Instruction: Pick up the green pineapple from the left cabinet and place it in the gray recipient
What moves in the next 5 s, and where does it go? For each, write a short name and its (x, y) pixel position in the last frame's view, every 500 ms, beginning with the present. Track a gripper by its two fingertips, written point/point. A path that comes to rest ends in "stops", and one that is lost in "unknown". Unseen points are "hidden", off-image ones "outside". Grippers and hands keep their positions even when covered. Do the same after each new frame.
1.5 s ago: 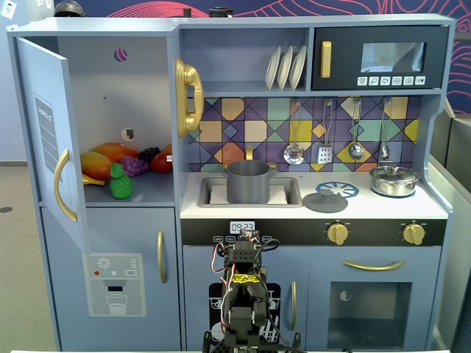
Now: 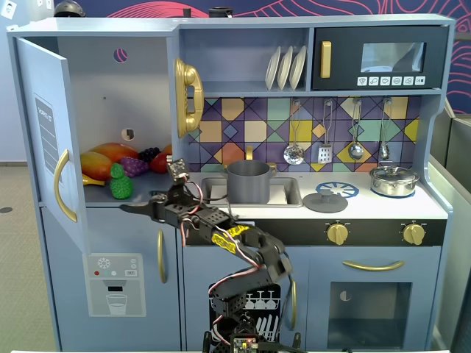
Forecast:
green toy pineapple: (121, 182) (121, 182) (121, 182) (120, 182) (118, 175) (137, 157) (193, 142) (238, 129) hidden hidden (254, 184)
black robot gripper: (119, 207)/(121, 206) (112, 199)/(126, 194) (106, 192)/(131, 183) (103, 190)/(130, 181) (102, 184)/(126, 176) (125, 167)/(147, 160) (184, 153)/(204, 150) (232, 144)/(252, 144) (235, 151)/(260, 151) (238, 171)/(254, 171) (240, 209)/(244, 209)

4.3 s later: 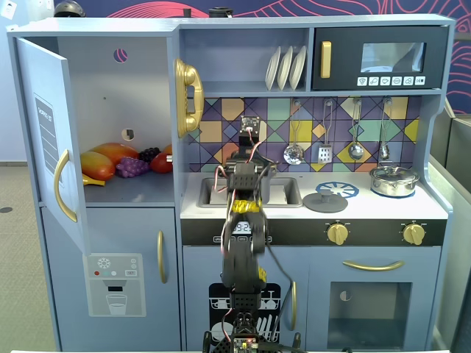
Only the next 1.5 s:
black robot gripper: (237, 149)/(261, 149) (239, 204)/(244, 204) (241, 218)/(245, 218) (242, 232)/(246, 232)

